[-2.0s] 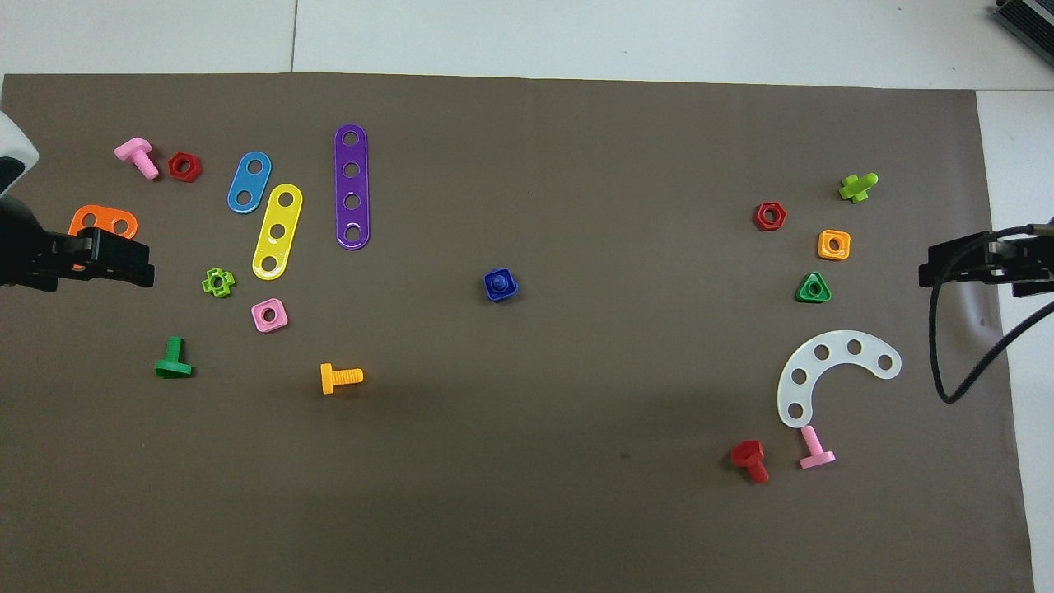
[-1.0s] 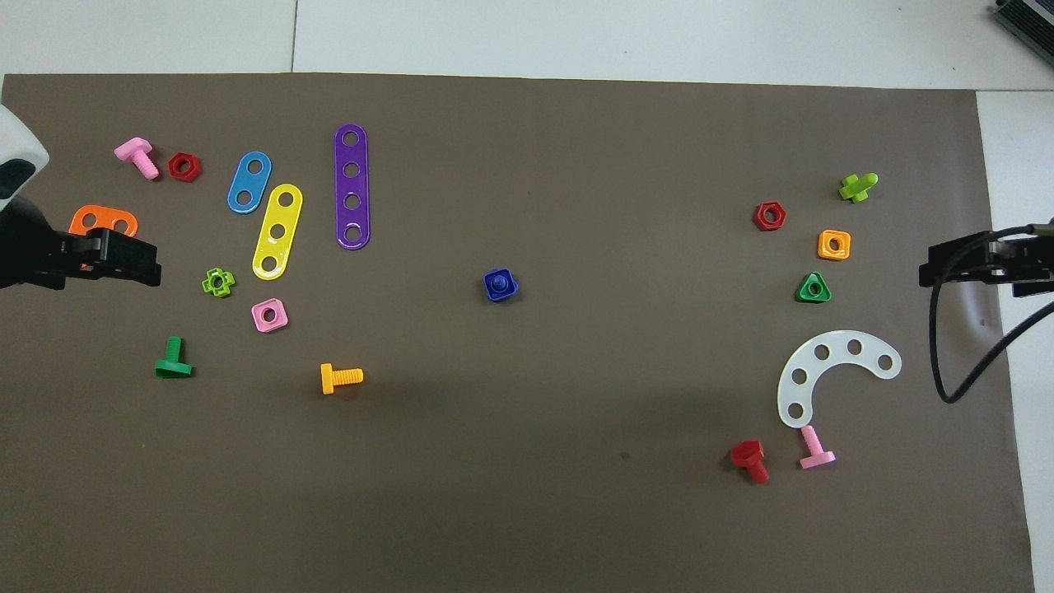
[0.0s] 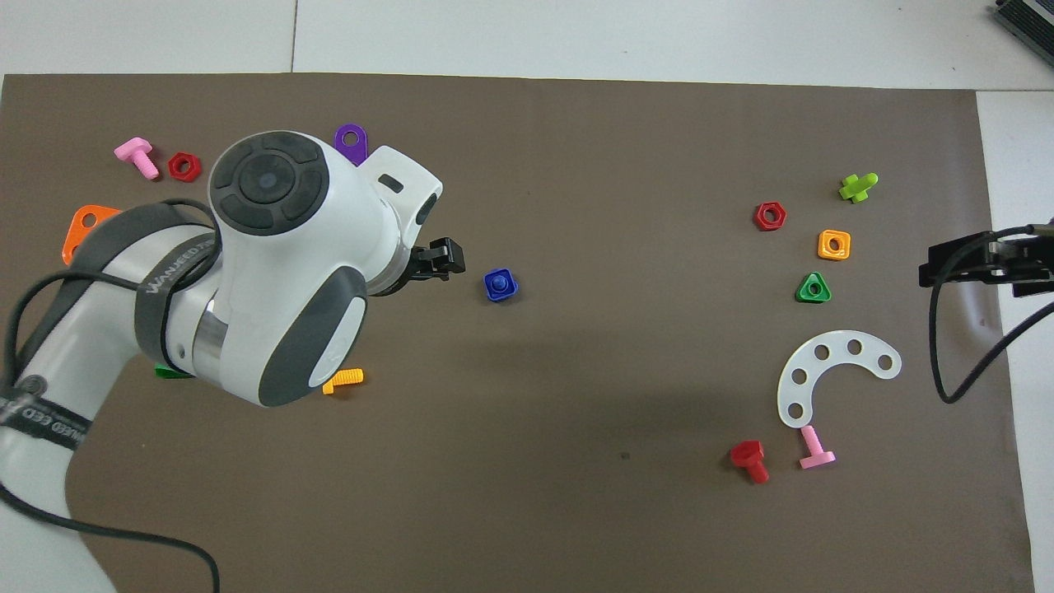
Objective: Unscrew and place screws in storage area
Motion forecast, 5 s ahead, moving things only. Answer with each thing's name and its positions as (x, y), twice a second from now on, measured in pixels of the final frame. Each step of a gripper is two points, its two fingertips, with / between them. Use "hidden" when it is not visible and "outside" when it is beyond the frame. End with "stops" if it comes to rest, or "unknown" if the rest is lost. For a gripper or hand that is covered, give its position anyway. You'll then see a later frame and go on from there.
robot's left gripper: (444, 268)/(374, 282) (509, 257)/(451, 272) (522, 259)/(470, 270) (520, 272)/(473, 281) (521, 279)/(480, 287) (519, 283)/(482, 290) (517, 283)/(484, 289) (514, 283)/(485, 289) (511, 286)/(482, 292) (510, 285)/(481, 290) (510, 276)/(480, 282)

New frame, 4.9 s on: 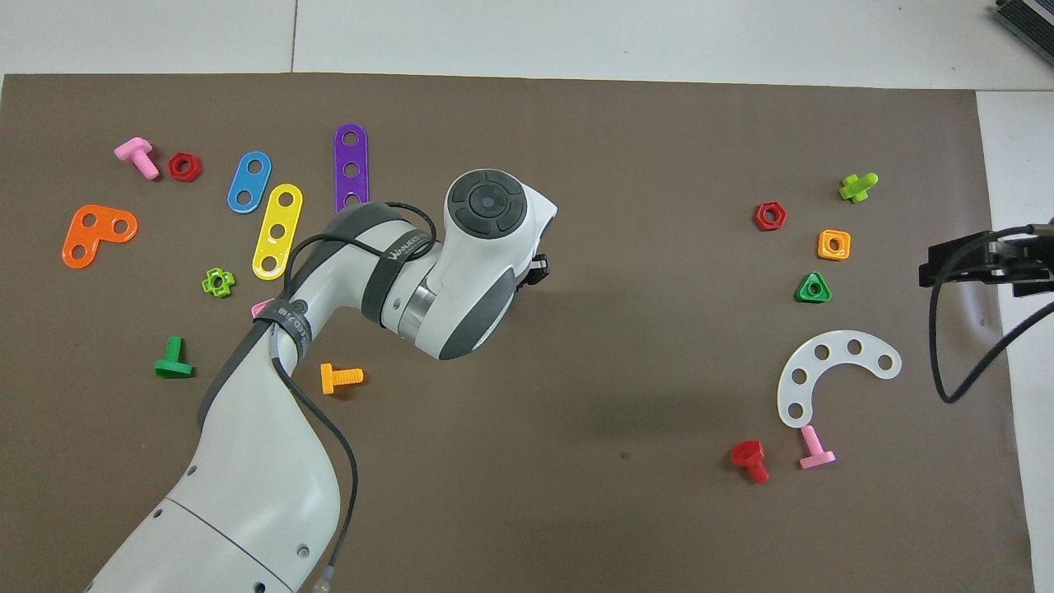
blue square nut: hidden (456, 245) (391, 251) (348, 267) (344, 287) stops
robot's left gripper: (513, 279)/(483, 285) (476, 247)/(445, 255) (386, 248)/(354, 250) (356, 274)/(327, 271) (352, 278)/(295, 269) (227, 246)/(153, 244) (152, 264)/(66, 265) (152, 272)/(63, 277) (158, 287)/(71, 291) (155, 291)/(67, 294) (140, 291)/(52, 296)
robot's right gripper: (1017, 284)/(928, 275) (1017, 284)/(928, 275) (1017, 284)/(928, 275) (1016, 269)/(926, 260) (1019, 280)/(927, 273) (740, 256)/(663, 247) (591, 257)/(525, 244) (526, 268)/(467, 264) (517, 274)/(481, 273) (519, 284)/(489, 284) (511, 287)/(488, 287)

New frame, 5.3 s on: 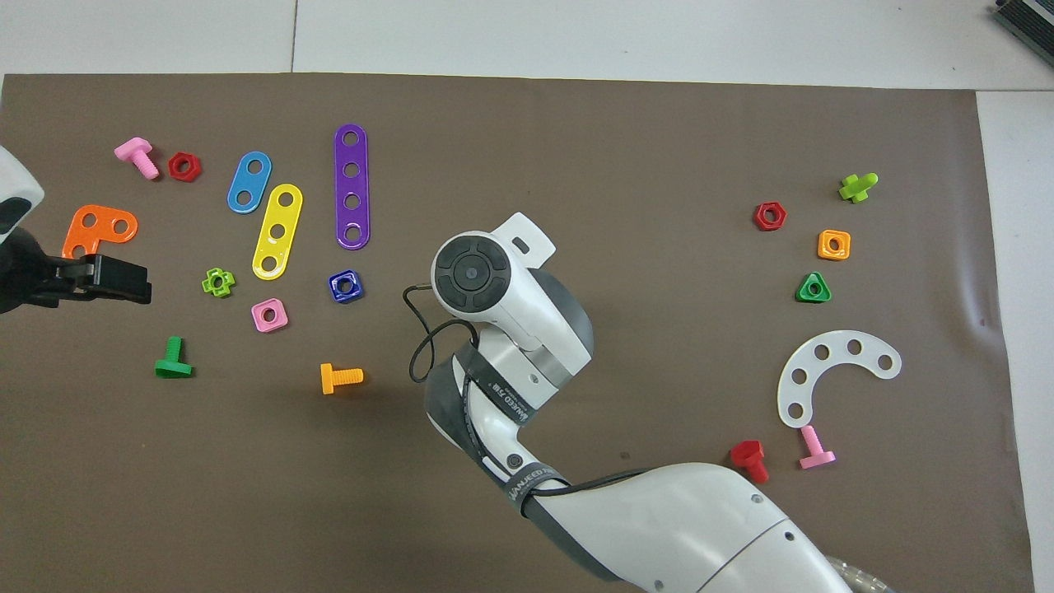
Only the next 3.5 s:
blue triangular-head screw: hidden hidden hidden (764, 257) (757, 291) stops
robot's right gripper: (506, 285)/(490, 286) (501, 282)/(489, 282) (608, 212)/(593, 211) (778, 239)/(764, 237) (771, 293)/(759, 292) (816, 271)/(762, 265) (975, 263)/(888, 249) (990, 284)/(899, 279)

